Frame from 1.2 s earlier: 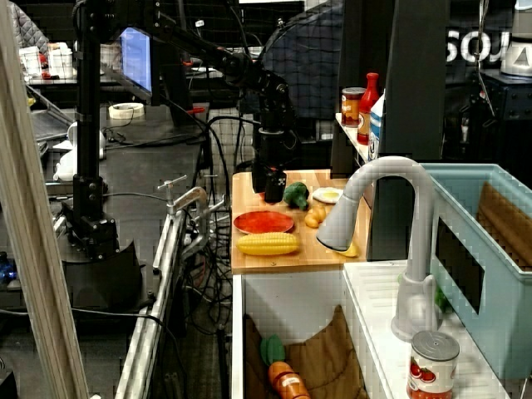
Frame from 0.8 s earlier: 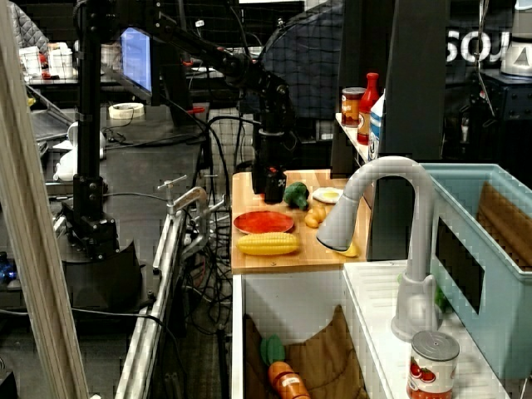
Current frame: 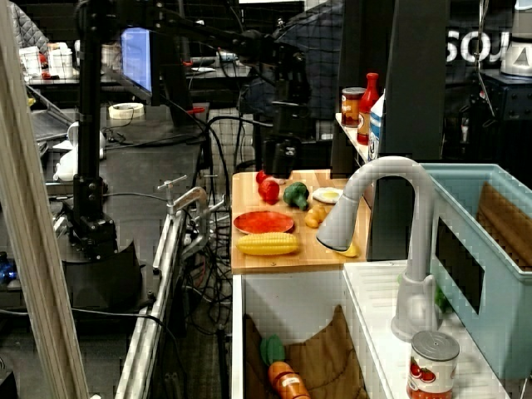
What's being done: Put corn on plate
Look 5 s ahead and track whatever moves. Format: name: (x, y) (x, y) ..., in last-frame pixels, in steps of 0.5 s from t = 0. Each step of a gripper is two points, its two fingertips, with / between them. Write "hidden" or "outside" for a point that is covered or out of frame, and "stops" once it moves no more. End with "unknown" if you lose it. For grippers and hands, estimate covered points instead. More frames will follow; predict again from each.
yellow corn cob: (269, 244) (269, 244) (269, 244) (269, 244) (269, 244) (269, 244) (269, 244) (272, 239) (275, 226) (279, 185) (271, 162)
black robot gripper: (282, 177)/(269, 171) (238, 211)/(234, 200) (221, 239)/(221, 224) (228, 239)/(229, 223) (231, 239)/(232, 223) (236, 240)/(236, 223) (253, 241)/(250, 225) (260, 250)/(257, 232) (264, 236)/(262, 221) (268, 190)/(268, 179) (260, 167)/(261, 157)

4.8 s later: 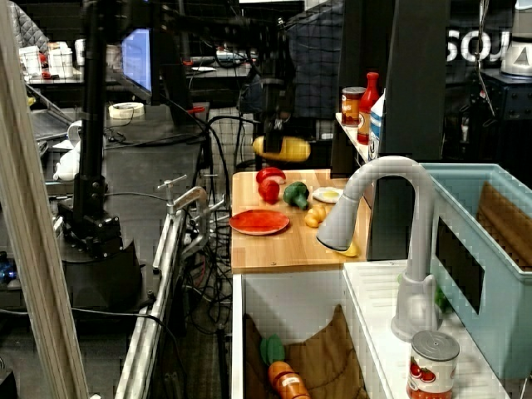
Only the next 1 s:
yellow corn cob: (282, 149) (260, 180) (255, 205)
black robot gripper: (272, 152)/(272, 143) (247, 184)/(249, 173) (242, 199)/(244, 188)

